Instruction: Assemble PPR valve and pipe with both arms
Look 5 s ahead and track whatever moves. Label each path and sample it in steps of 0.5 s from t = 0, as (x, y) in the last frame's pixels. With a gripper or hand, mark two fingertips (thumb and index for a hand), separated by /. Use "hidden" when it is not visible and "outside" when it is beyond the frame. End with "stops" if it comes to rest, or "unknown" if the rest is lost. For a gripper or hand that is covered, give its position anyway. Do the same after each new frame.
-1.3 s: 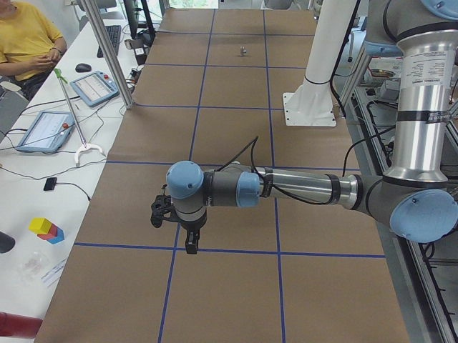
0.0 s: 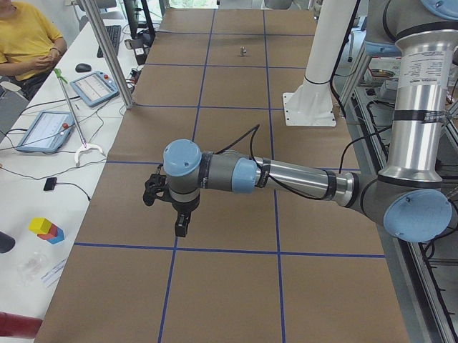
robot's left gripper: (184, 232)/(190, 207) (182, 219)/(190, 195) (191, 199)/(197, 178) (214, 181)/(218, 162) (234, 171)/(236, 154) (238, 175)/(239, 159) (240, 175)/(241, 160) stops

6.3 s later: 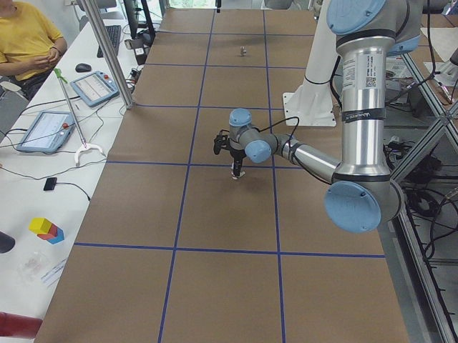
white PPR valve: (236, 171) (236, 171) (236, 170) (235, 168) (226, 145) (221, 120) (219, 103) (221, 102) stops
hand on the left: (46, 55)/(52, 60) (46, 55)/(52, 60) (46, 55)/(52, 60) (46, 55)/(52, 59) (47, 55)/(53, 60) (47, 55)/(53, 60) (42, 48)/(48, 52) (28, 29)/(33, 30) (14, 11)/(18, 8) (9, 4)/(13, 1) (9, 4)/(13, 1)
robot's left gripper: (237, 176)/(239, 164) (236, 175)/(238, 163) (235, 175)/(237, 164) (234, 171)/(235, 164) (225, 145)/(226, 138) (220, 115)/(219, 109) (220, 103)/(218, 98) (224, 102)/(222, 97) (224, 103)/(222, 97) (223, 100)/(220, 90) (219, 100)/(219, 87)

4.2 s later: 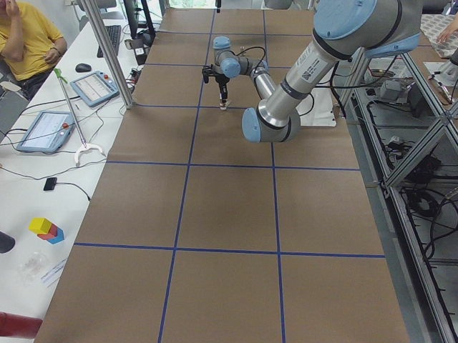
robot's left gripper: (224, 103)/(222, 96) (220, 96)/(217, 84) (219, 108)/(220, 95) (211, 131)/(217, 117) (211, 137)/(218, 123) stops
robot's right gripper: (218, 13)/(217, 7) (218, 13)/(217, 7) (220, 21)/(219, 15) (230, 28)/(229, 22) (238, 41)/(237, 35) (243, 49)/(241, 42) (242, 51)/(240, 45) (242, 52)/(241, 47) stops

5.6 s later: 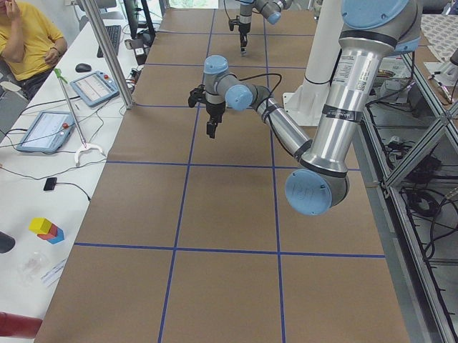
small metal pipe fitting: (243, 51) (235, 57) (229, 61) (227, 64) (225, 67) (225, 74) (226, 85) (223, 88) stops
hand on the left: (9, 6)/(11, 1) (10, 7)/(13, 2) (10, 8)/(14, 2) (9, 8)/(12, 2) (8, 8)/(10, 3) (6, 9)/(8, 3) (5, 9)/(5, 2) (4, 9)/(4, 3) (4, 9)/(4, 3) (17, 21)/(19, 20) (30, 35)/(35, 37)
robot's left gripper: (212, 138)/(219, 124) (212, 140)/(219, 126) (206, 157)/(215, 143) (199, 185)/(209, 169) (192, 235)/(202, 213) (199, 252)/(205, 225) stops
robot's right gripper: (243, 51)/(242, 49) (237, 55)/(236, 53) (226, 63)/(225, 61) (223, 66)/(223, 63) (222, 64)/(223, 62) (226, 73)/(227, 71) (226, 83)/(226, 80) (222, 88)/(223, 85) stops

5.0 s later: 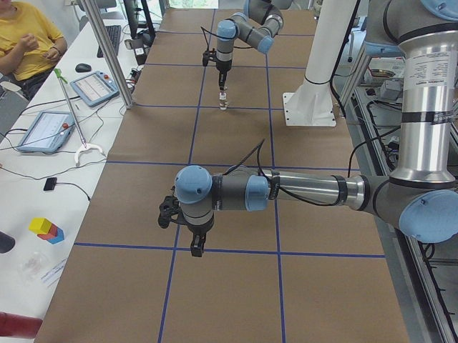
hand on the left: (29, 34)/(34, 37) (34, 40)/(39, 43) (39, 46)/(44, 49) (43, 51)/(49, 55) stops
robot's right gripper: (222, 89)/(223, 86) (222, 90)/(223, 87) (222, 90)/(223, 87) (223, 90)/(223, 87) (223, 90)/(223, 87) (223, 90)/(223, 87) (223, 90)/(224, 87) (223, 91)/(224, 85) (214, 86)/(216, 75) (202, 67)/(202, 59) (206, 49)/(204, 42)

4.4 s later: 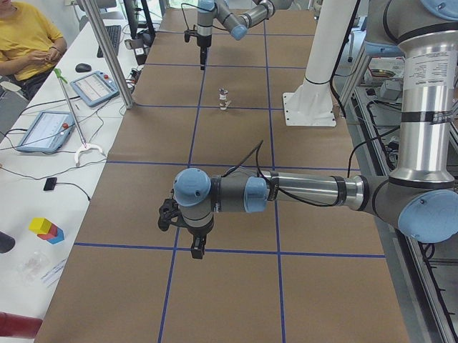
robot's right gripper: (203, 70)/(204, 62) (205, 51)/(203, 44) (214, 30)/(210, 23) (218, 12)/(215, 6) (222, 1)/outside stops

